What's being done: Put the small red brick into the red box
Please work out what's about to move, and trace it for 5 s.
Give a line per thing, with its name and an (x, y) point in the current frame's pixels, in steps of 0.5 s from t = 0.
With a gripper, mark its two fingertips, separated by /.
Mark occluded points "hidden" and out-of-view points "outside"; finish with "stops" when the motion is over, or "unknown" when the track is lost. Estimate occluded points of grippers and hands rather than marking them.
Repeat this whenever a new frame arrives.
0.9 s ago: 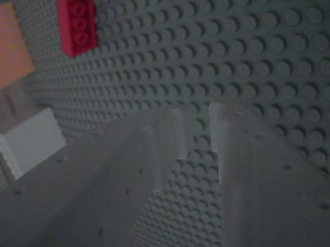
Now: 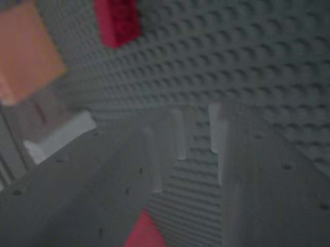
small red brick: (118, 18) (142, 62) (166, 105) (176, 117) (183, 121) (186, 123) (185, 123) (185, 123) (203, 84) (226, 36) hidden
gripper: (190, 107)/(214, 104) (154, 107)/(214, 104) (118, 106)/(214, 103) (126, 106)/(215, 103) (143, 106)/(215, 102) (151, 106)/(216, 102) (151, 106)/(216, 102) (151, 106)/(216, 102) (164, 107)/(215, 103) (182, 107)/(215, 104) (188, 107)/(214, 104)

